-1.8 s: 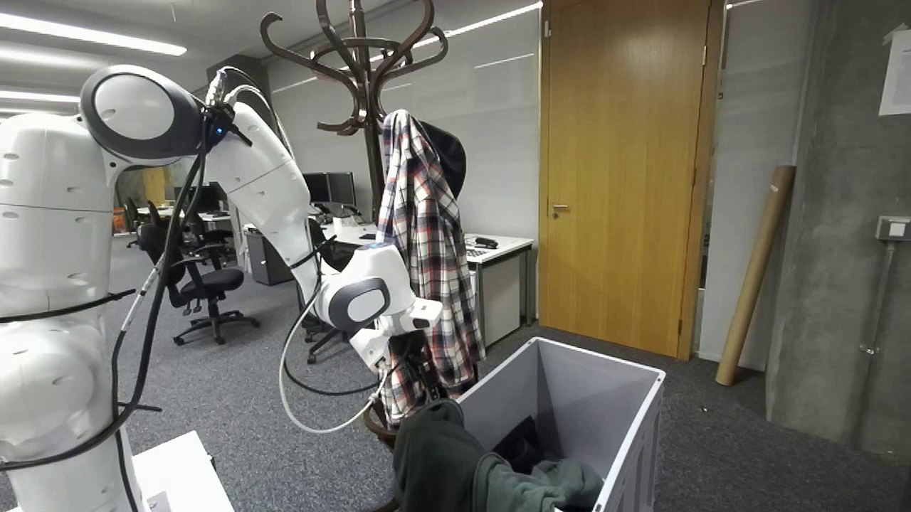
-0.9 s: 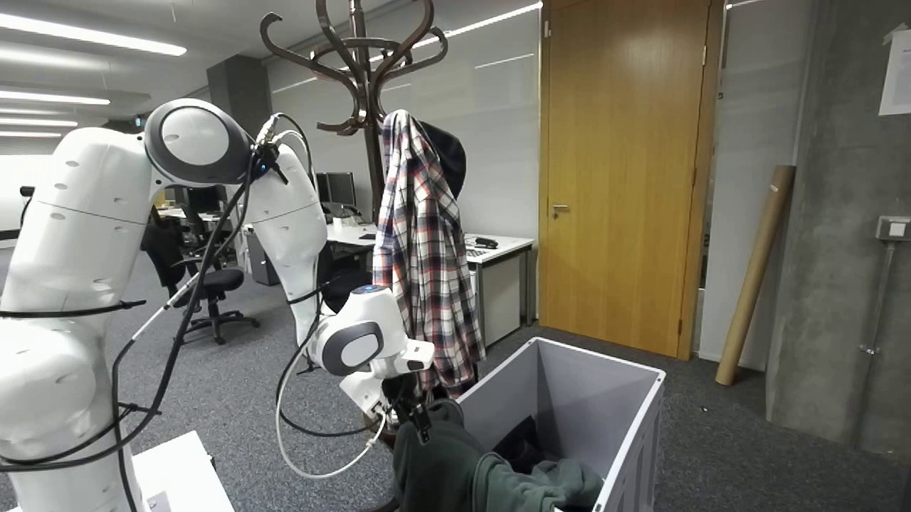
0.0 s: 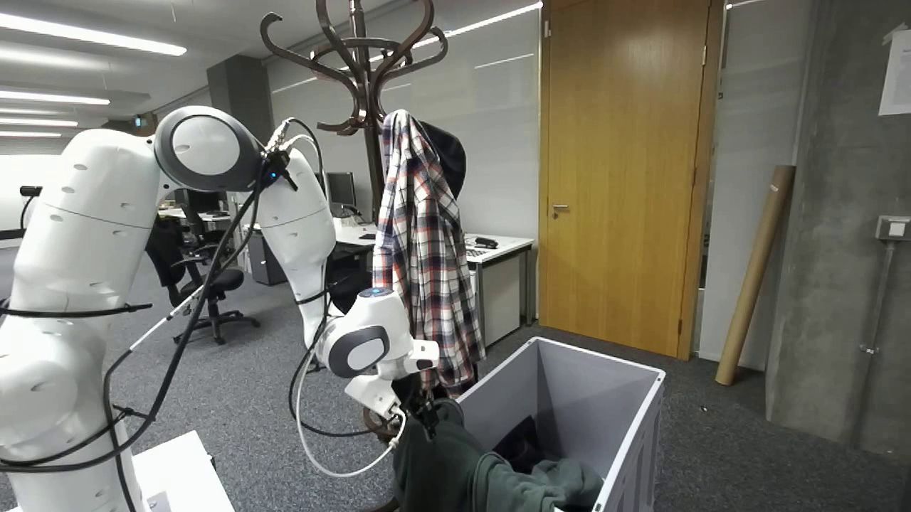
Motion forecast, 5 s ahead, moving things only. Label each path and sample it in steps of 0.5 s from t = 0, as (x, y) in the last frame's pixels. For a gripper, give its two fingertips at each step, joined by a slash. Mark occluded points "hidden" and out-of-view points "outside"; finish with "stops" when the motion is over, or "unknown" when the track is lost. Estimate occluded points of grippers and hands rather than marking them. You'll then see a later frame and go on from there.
dark green hoodie: (485, 474) (485, 473) (484, 471) (482, 456) (491, 437) (508, 414) (516, 417) (511, 451) (504, 467) stops
gripper: (432, 436)/(406, 421) (437, 440)/(417, 428) (432, 419)/(425, 415) (452, 376)/(447, 375) (486, 334)/(481, 333) (531, 277)/(526, 277) (555, 255)/(550, 256) (547, 298)/(528, 298) (510, 323)/(482, 320) (469, 355)/(435, 353) (448, 387)/(410, 387)

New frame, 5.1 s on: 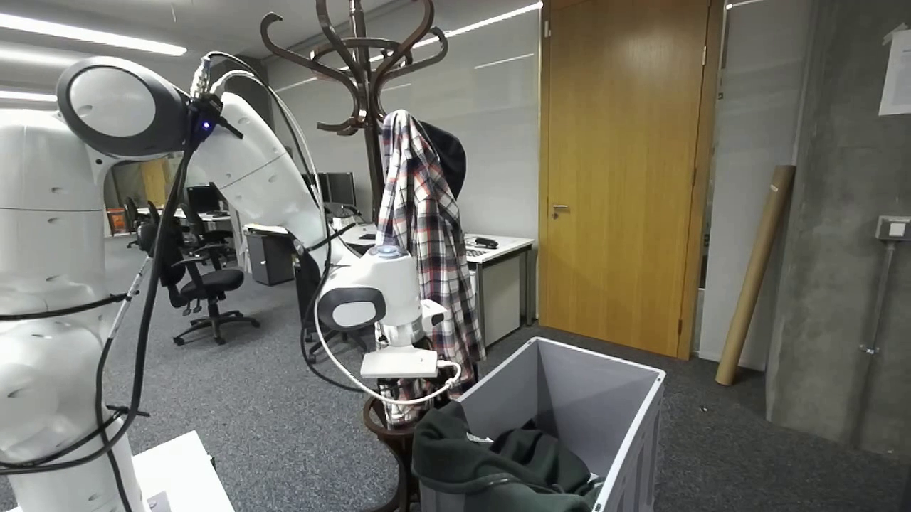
dark green hoodie: (503, 471) (503, 471) (503, 471) (503, 471) (503, 471) (501, 471) (514, 459) (525, 468) (531, 479) stops
gripper: (439, 396)/(400, 397) (423, 427)/(383, 428) (431, 440)/(391, 442) (440, 431)/(402, 435) (435, 431)/(412, 434) (435, 421)/(431, 422) (469, 365)/(465, 365) (506, 339)/(500, 340) (508, 343)/(483, 348) (509, 382)/(476, 376) (498, 436)/(472, 414)

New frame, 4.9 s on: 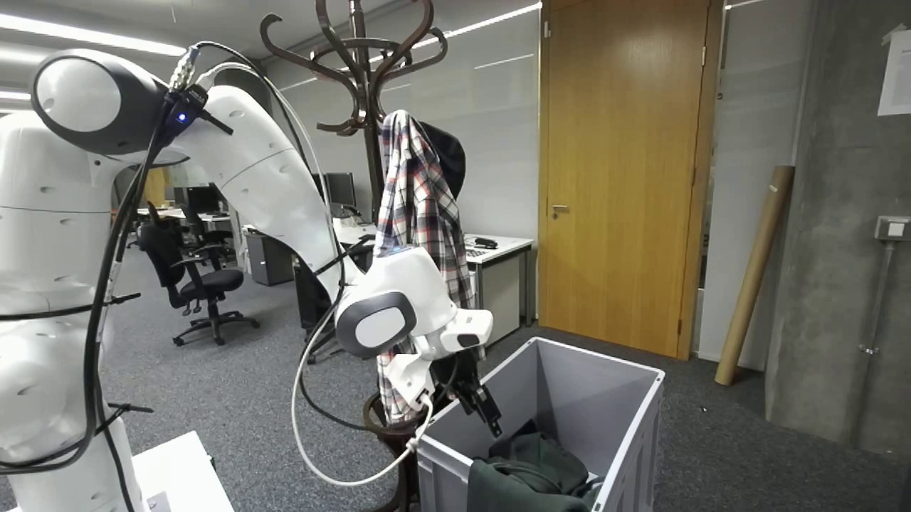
gripper: (500, 432)/(474, 411) (502, 441)/(477, 420) (507, 459)/(498, 438) (478, 472)/(479, 452) (480, 491)/(490, 463) (493, 490)/(502, 455) (491, 481)/(496, 449) (494, 485)/(496, 472) (494, 483)/(495, 470) (514, 427)/(513, 423) (520, 426)/(518, 415)

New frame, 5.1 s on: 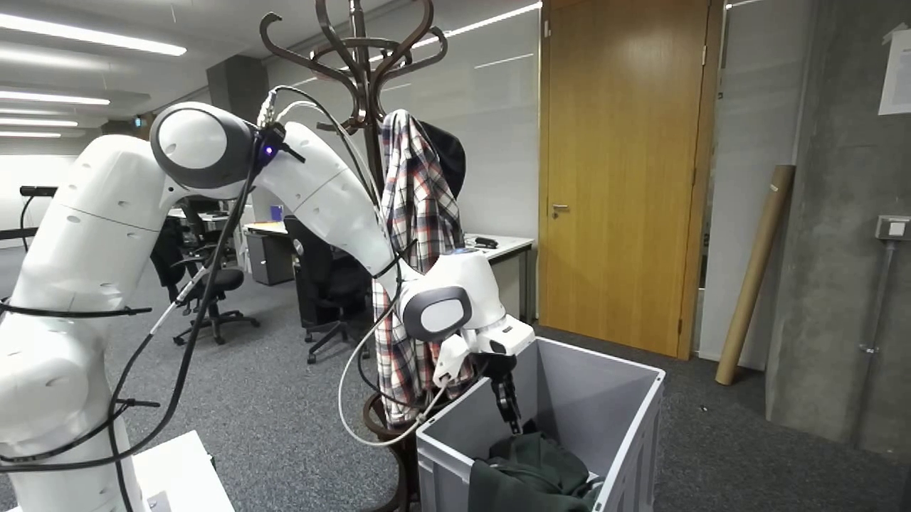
dark green hoodie: (531, 479) (531, 479) (531, 479) (531, 479) (531, 479) (532, 477) (545, 456) (548, 428) (549, 407) (549, 421) (548, 466)
gripper: (519, 431)/(517, 418) (509, 466)/(506, 437) (495, 483)/(492, 453) (492, 479)/(490, 465) (491, 467)/(491, 467) (511, 452)/(511, 451) (554, 376)/(554, 375) (559, 310)/(559, 310) (561, 261)/(561, 261) (559, 253)/(559, 253) (572, 251)/(562, 244)

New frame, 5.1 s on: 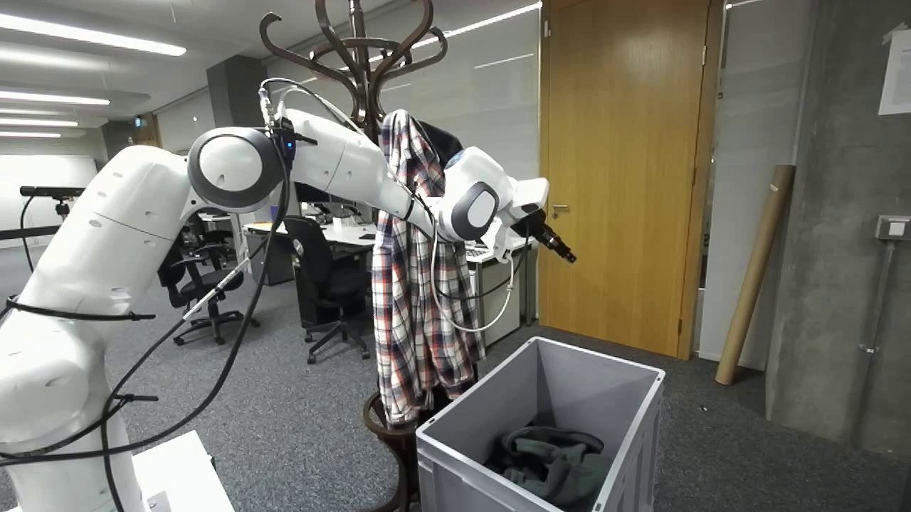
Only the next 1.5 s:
gripper: (574, 258)/(561, 248) (574, 300)/(555, 285) (567, 295)/(548, 285) (522, 274)/(503, 275)

